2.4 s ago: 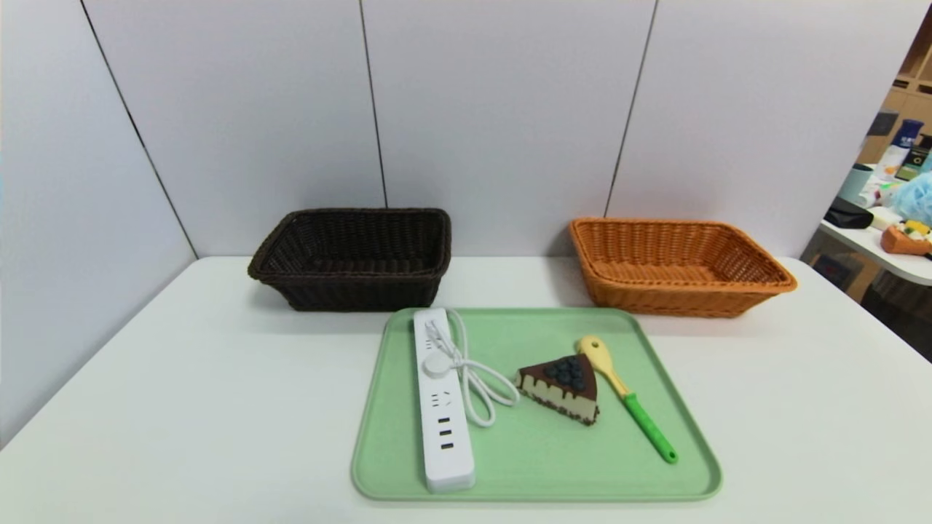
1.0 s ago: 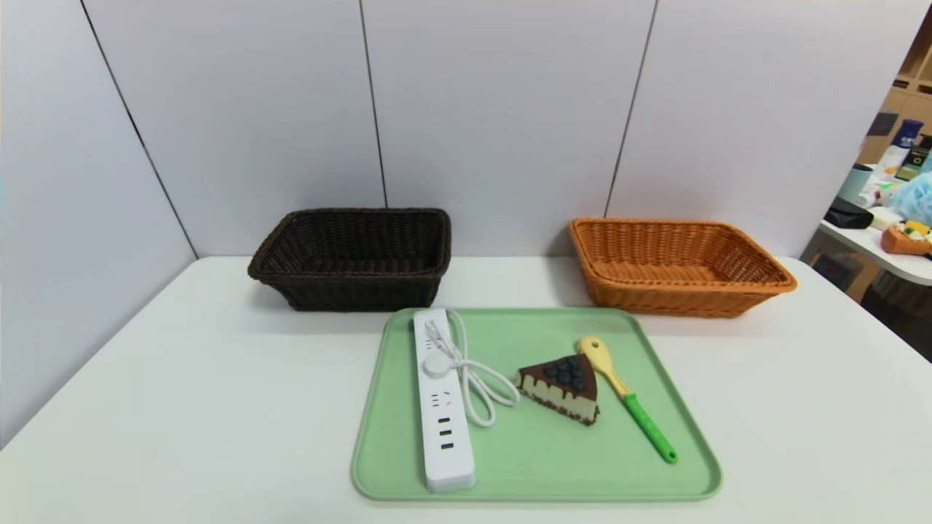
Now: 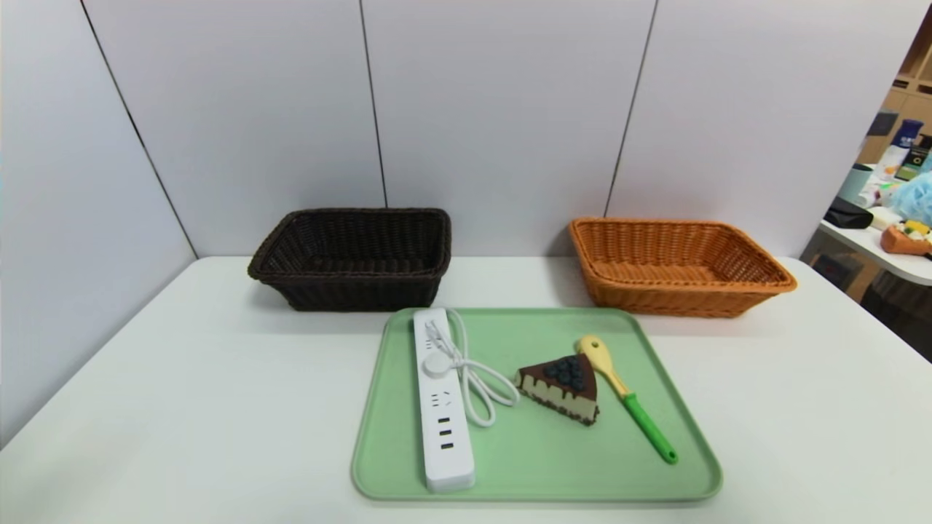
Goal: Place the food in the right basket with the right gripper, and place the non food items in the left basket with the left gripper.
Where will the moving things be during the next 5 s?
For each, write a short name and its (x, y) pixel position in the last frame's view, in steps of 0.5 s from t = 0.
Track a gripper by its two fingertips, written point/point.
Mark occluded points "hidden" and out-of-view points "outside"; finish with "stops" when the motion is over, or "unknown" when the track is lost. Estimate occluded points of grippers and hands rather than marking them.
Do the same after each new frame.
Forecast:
robot's left gripper: outside (38, 221)/(137, 225) (152, 222)/(240, 222) (175, 228)/(261, 230) (168, 240)/(254, 243) (162, 252)/(249, 257) stops
robot's right gripper: outside (867, 45)/outside (699, 192)/(788, 237) (620, 289)/(715, 347) (561, 355)/(652, 417) (552, 353)/(633, 416) (544, 357)/(616, 416) (535, 361)/(602, 420) (538, 363)/(605, 421) (545, 376)/(587, 412) (551, 381)/(581, 407)

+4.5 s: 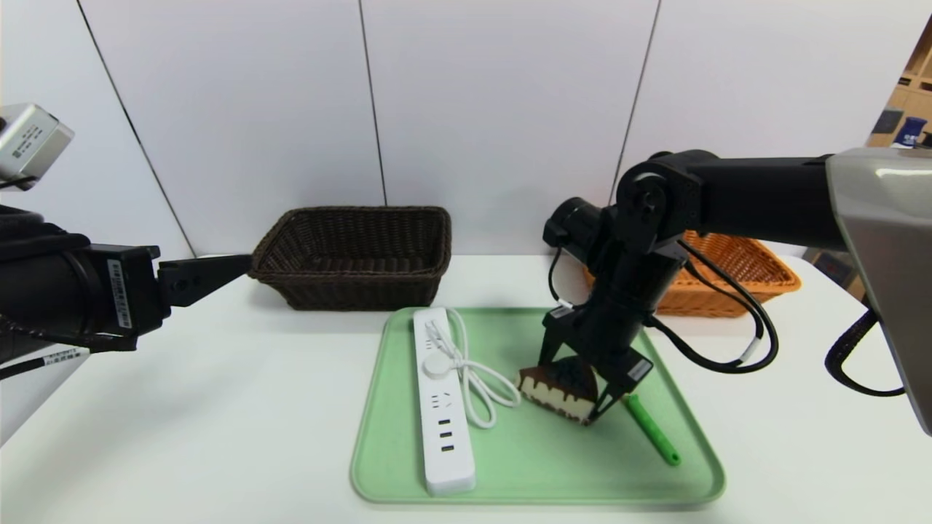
chocolate cake slice: (559, 389) (556, 389) (564, 357) (586, 318) (637, 268) (687, 217) (680, 242) (674, 257) (673, 259) (670, 262) (667, 266)
robot's left gripper: (157, 251)/(245, 256) (157, 255)/(245, 259) (158, 259)/(246, 263) (160, 264)/(247, 269) (161, 268)/(248, 273) (164, 275)/(250, 281) (162, 278)/(248, 283) (168, 283)/(253, 289) stops
robot's right gripper: (545, 375)/(588, 413) (551, 381)/(581, 407) (557, 368)/(589, 395) (586, 275)/(618, 306) (664, 190)/(690, 219) (689, 204)/(712, 229) (676, 235)/(696, 256) (670, 250)/(690, 270) (670, 253)/(690, 273) (667, 242)/(701, 276) (665, 238)/(705, 278)

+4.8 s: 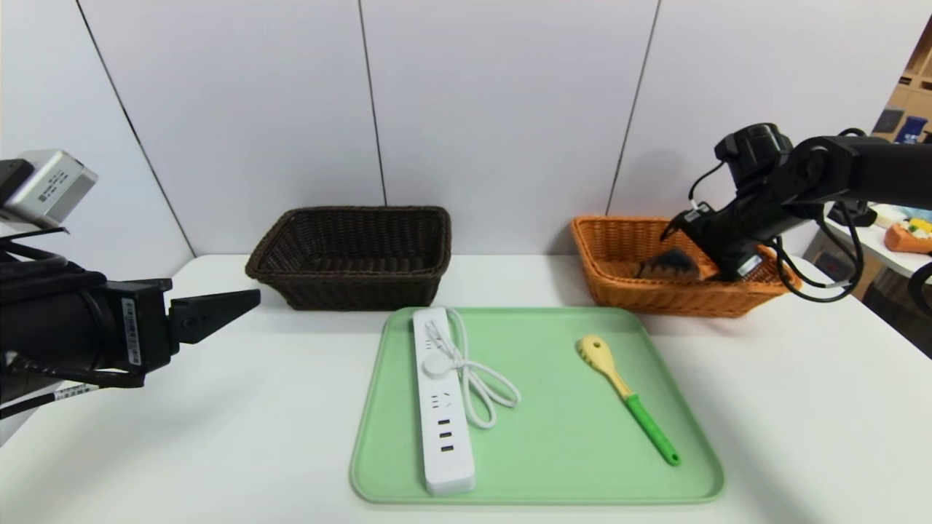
robot's left gripper: (169, 284)/(253, 291) (165, 281)/(249, 287) (164, 285)/(248, 292) (157, 288)/(242, 296) (148, 290)/(234, 299) (139, 291)/(226, 301) (149, 309)/(235, 321) (155, 309)/(240, 321) stops
robot's right gripper: (665, 240)/(703, 278) (675, 213)/(719, 256) (705, 123)/(769, 161) (728, 142)/(817, 141) (730, 277)/(816, 261) (679, 363)/(765, 355) (637, 396)/(716, 380) (620, 402)/(692, 382) (597, 401)/(666, 381) (586, 402)/(653, 382) (584, 400)/(650, 381)

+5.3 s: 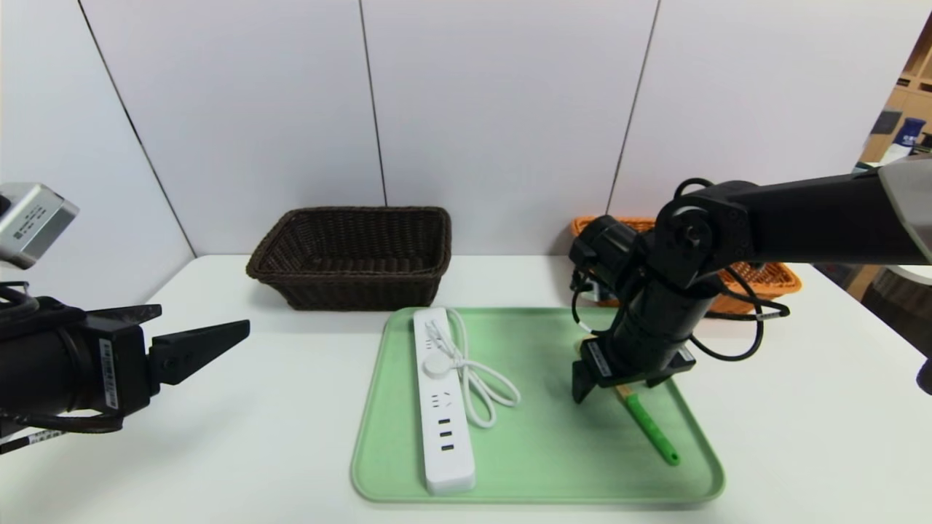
green-handled wooden pasta spoon: (625, 394) (617, 398) (600, 373) (580, 342) (561, 310) (476, 198) (431, 150) (418, 158) (413, 182) (408, 205) (411, 220)
robot's left gripper: (158, 309)/(243, 321) (158, 309)/(243, 320) (156, 301)/(241, 312) (156, 302)/(241, 312) (155, 307)/(240, 318) (152, 316)/(238, 327) (133, 337)/(222, 349) (118, 348)/(210, 358) (112, 352)/(206, 361) stops
robot's right gripper: (582, 400)/(649, 381) (601, 394)/(627, 386) (609, 388)/(613, 387) (602, 374)/(606, 373) (556, 302)/(560, 301) (467, 170)/(471, 169) (428, 141)/(432, 141) (412, 160)/(416, 160) (412, 182)/(416, 181) (407, 200)/(410, 199) (405, 216)/(409, 216)

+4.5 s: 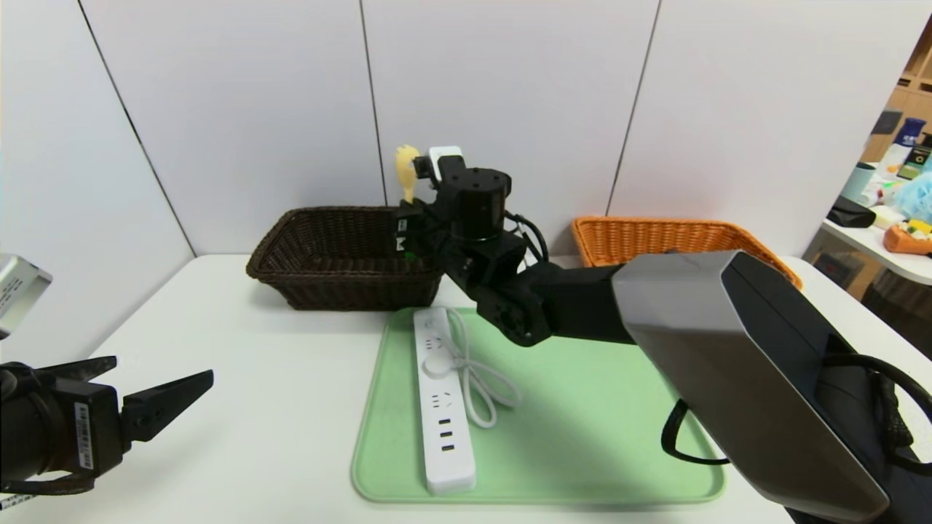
green-handled wooden pasta spoon: (408, 207) (412, 221) (415, 235) stops
robot's left gripper: (113, 361)/(207, 370) (114, 358)/(208, 367) (117, 359)/(210, 368) (117, 360)/(210, 369) (117, 345)/(210, 354) (131, 340)/(222, 351) (151, 313)/(237, 324) (193, 304)/(275, 318) (224, 317)/(305, 337) (252, 312)/(333, 327) (292, 307)/(375, 322)
robot's right gripper: (406, 201)/(410, 200) (405, 218)/(409, 217) (394, 229)/(422, 223) (383, 218)/(432, 210) (396, 145)/(463, 135) (533, 130)/(610, 112) (743, 213)/(836, 197) (827, 305)/(931, 287) (866, 372)/outside (840, 374)/outside (828, 370)/(922, 357)

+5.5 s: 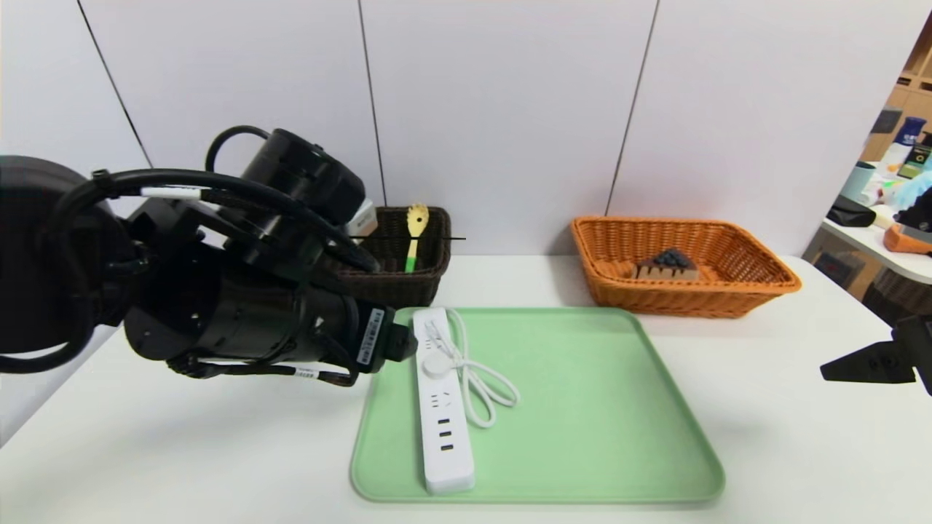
robot's left gripper: (330, 319)/(412, 338) (373, 311)/(452, 331) (393, 321)/(469, 333) (407, 334)/(483, 338) (426, 343)/(503, 338) (435, 342)/(510, 338) (440, 345)/(512, 340) (453, 337)/(523, 327) (454, 333)/(522, 314) (459, 344)/(526, 320) (465, 339)/(531, 311)
robot's right gripper: (831, 377)/(927, 364) (835, 394)/(930, 380) (834, 393)/(929, 379) (832, 404)/(927, 388) (833, 410)/(928, 393) (833, 409)/(928, 392) (831, 409)/(925, 392) (829, 410)/(923, 392) stops

